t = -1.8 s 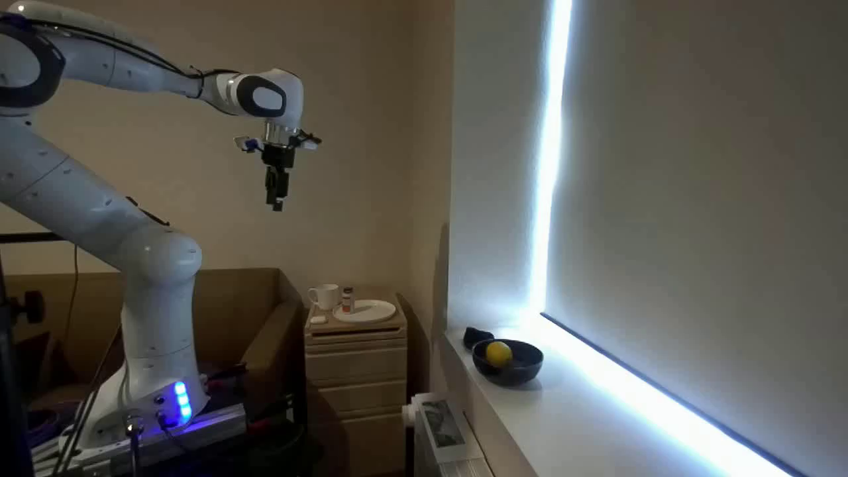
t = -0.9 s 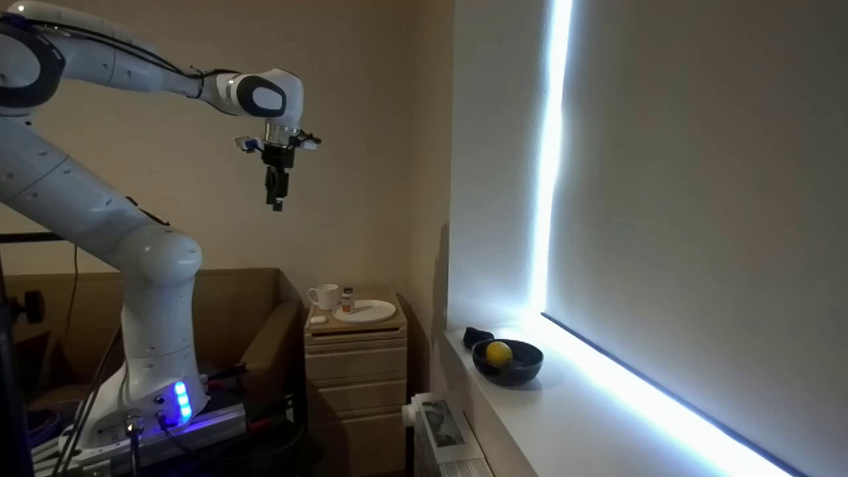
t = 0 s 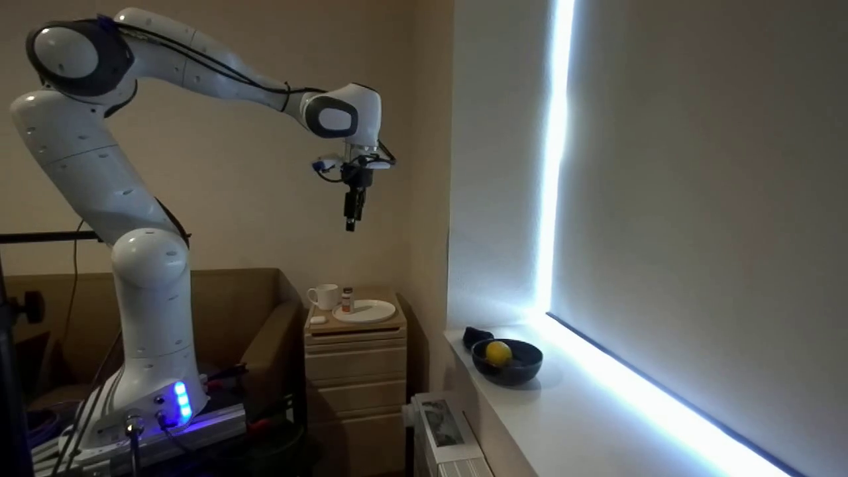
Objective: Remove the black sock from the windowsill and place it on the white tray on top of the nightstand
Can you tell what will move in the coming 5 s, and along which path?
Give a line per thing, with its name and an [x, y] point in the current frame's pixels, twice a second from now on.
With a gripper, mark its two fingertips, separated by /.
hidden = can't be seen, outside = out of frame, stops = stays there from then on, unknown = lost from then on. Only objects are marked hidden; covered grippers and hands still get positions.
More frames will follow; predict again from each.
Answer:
gripper: [352, 231]/[358, 221] [377, 238]/[388, 228] [420, 257]/[437, 246] [427, 261]/[449, 253] [455, 289]/[481, 283] [454, 297]/[479, 292] [455, 334]/[480, 331] [460, 338]/[485, 334] [461, 340]/[488, 337] [464, 343]/[491, 339] [467, 346]/[487, 343]

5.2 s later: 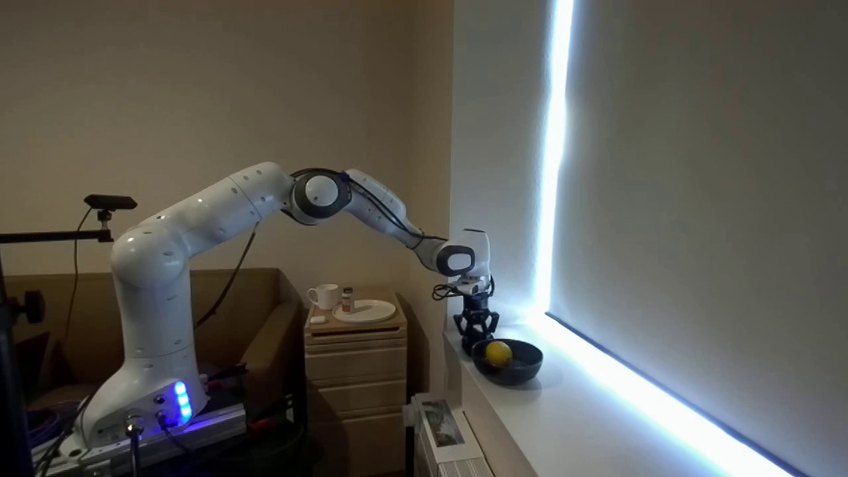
black sock: [477, 339] [475, 340] [469, 338] [464, 317] [429, 305] [415, 297] [386, 277] [381, 274] [360, 265] [359, 267] [372, 274]
gripper: [470, 348]/[485, 346] [470, 350]/[472, 350] [464, 340]/[466, 339] [467, 304]/[468, 304] [434, 286]/[435, 286] [422, 283]/[423, 283] [394, 255]/[394, 254] [391, 254]/[391, 254] [371, 248]/[371, 248] [369, 250]/[369, 250] [377, 259]/[378, 259]

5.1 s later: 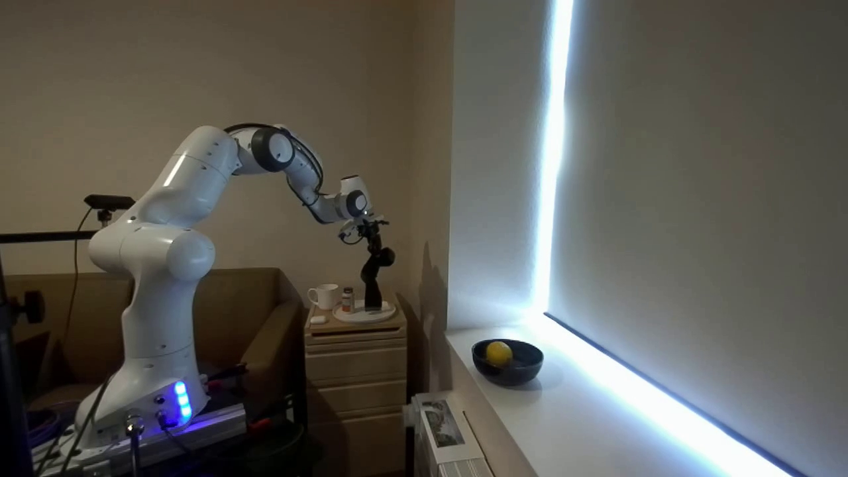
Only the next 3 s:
black sock: [375, 276] [377, 279] [377, 282] [376, 285] [375, 288] [373, 296] [371, 305]
gripper: [381, 261]/[381, 260] [383, 265]/[383, 264] [379, 269]/[379, 268] [378, 270]/[378, 269] [376, 277]/[376, 277] [369, 291]/[369, 290] [367, 303]/[369, 300]

